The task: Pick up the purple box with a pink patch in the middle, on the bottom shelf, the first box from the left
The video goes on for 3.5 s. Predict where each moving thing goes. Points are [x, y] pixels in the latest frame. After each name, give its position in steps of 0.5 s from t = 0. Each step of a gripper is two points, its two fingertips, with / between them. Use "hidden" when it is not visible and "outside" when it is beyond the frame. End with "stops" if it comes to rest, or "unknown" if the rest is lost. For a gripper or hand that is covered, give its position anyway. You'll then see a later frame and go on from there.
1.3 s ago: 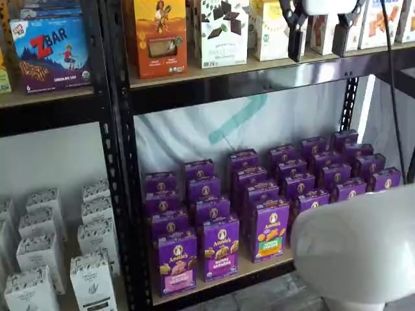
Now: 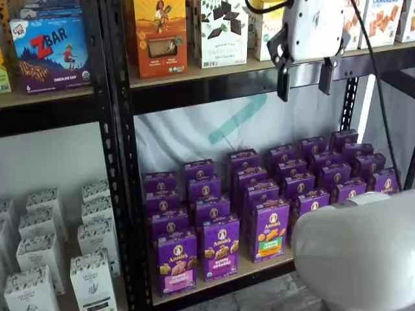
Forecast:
white gripper with black fingers: [284, 101]/[326, 95] [270, 134]/[309, 130] [257, 170]/[294, 165] [238, 195]/[272, 189] [219, 219]/[250, 212] [205, 232]/[236, 225] [193, 242]/[223, 235] [180, 252]/[211, 245]

